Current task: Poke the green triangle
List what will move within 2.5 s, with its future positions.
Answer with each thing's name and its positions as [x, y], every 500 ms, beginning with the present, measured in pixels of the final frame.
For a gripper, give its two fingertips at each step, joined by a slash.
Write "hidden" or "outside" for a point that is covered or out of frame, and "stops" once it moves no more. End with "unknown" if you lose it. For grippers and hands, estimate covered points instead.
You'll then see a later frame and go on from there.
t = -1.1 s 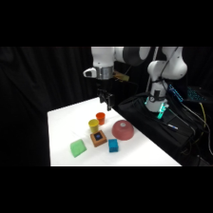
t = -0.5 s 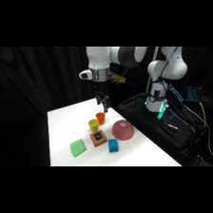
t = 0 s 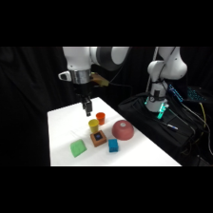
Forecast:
black robot gripper: [89, 116]/[85, 109] [75, 117]/[73, 113] [72, 129]/[71, 127] [73, 137]/[73, 135] [75, 144]/[75, 143] [76, 147]/[76, 146]

